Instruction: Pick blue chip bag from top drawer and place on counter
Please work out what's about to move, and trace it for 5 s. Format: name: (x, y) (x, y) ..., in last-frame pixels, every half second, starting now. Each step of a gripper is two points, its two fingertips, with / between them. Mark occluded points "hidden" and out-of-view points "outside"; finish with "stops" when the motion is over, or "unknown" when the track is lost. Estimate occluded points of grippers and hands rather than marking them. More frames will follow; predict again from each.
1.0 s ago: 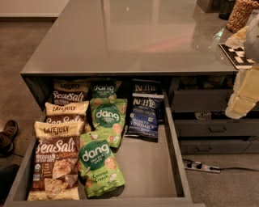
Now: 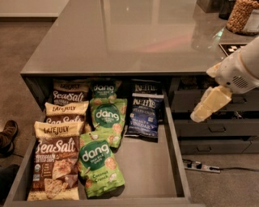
robot gripper: (195, 119)/(208, 72) (187, 118)/(203, 75) (179, 116)/(198, 78) (160, 116)/(184, 86) (159, 112)/(184, 83) (145, 109)/(169, 86) (134, 108)/(157, 89) (129, 111)/(152, 93) (124, 116)/(147, 99) (120, 122)/(145, 104) (118, 126)/(144, 107)

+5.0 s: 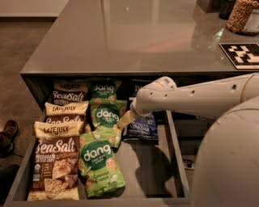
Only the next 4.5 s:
blue Kettle chip bag: (142, 120) (142, 121) (142, 120) (141, 117) (141, 114) (140, 114) (139, 113) (140, 117) (142, 122) (152, 125)
robot gripper: (118, 126)/(144, 107) (122, 123)/(141, 109) (125, 119)/(139, 107) (128, 113)/(136, 104) (131, 107)/(134, 101) (131, 106)/(135, 100) (130, 106)/(136, 100) (132, 111)/(139, 102) (133, 116)/(141, 105) (144, 118)/(152, 109)

